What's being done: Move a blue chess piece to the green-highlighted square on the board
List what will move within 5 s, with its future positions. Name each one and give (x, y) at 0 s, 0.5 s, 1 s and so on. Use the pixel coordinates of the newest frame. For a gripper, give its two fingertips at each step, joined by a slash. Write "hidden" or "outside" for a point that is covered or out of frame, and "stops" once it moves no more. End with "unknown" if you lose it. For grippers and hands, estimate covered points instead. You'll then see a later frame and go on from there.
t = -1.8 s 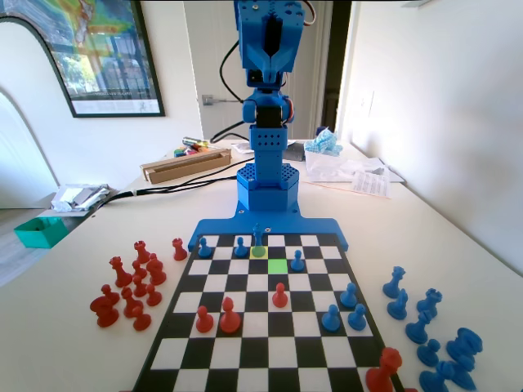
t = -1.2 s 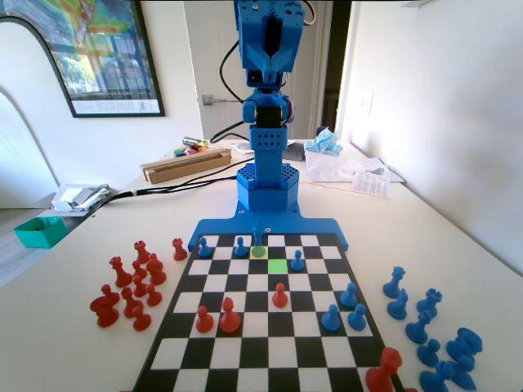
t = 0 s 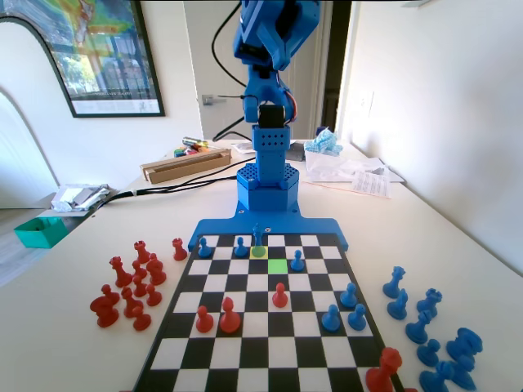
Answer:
tall blue chess piece: (258, 243) (258, 243) (258, 243) (258, 243) (258, 243) (258, 243) (258, 243) (258, 243) (259, 242) (259, 240) (261, 232)
gripper: (278, 92)/(278, 92) (273, 132)/(273, 132) (269, 162)/(275, 159) (257, 187)/(266, 182) (247, 218)/(256, 212) (248, 237)/(258, 230) (255, 246)/(264, 240) (258, 250)/(267, 244) (257, 253)/(265, 247) (257, 253)/(259, 251) (258, 241)/(261, 239)

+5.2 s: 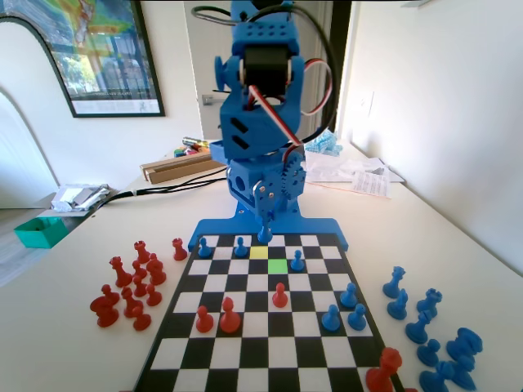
tall blue chess piece: (265, 227) (279, 241) (279, 250) (279, 251) stops
gripper: (263, 239)/(266, 237) (276, 252)/(280, 251) (275, 262)/(279, 261) (275, 263)/(278, 262) (274, 263)/(287, 258) (270, 238)/(282, 234) (267, 138)/(267, 138) (270, 66)/(270, 66) (264, 104)/(264, 104) (261, 101)/(261, 101) (261, 101)/(261, 101)

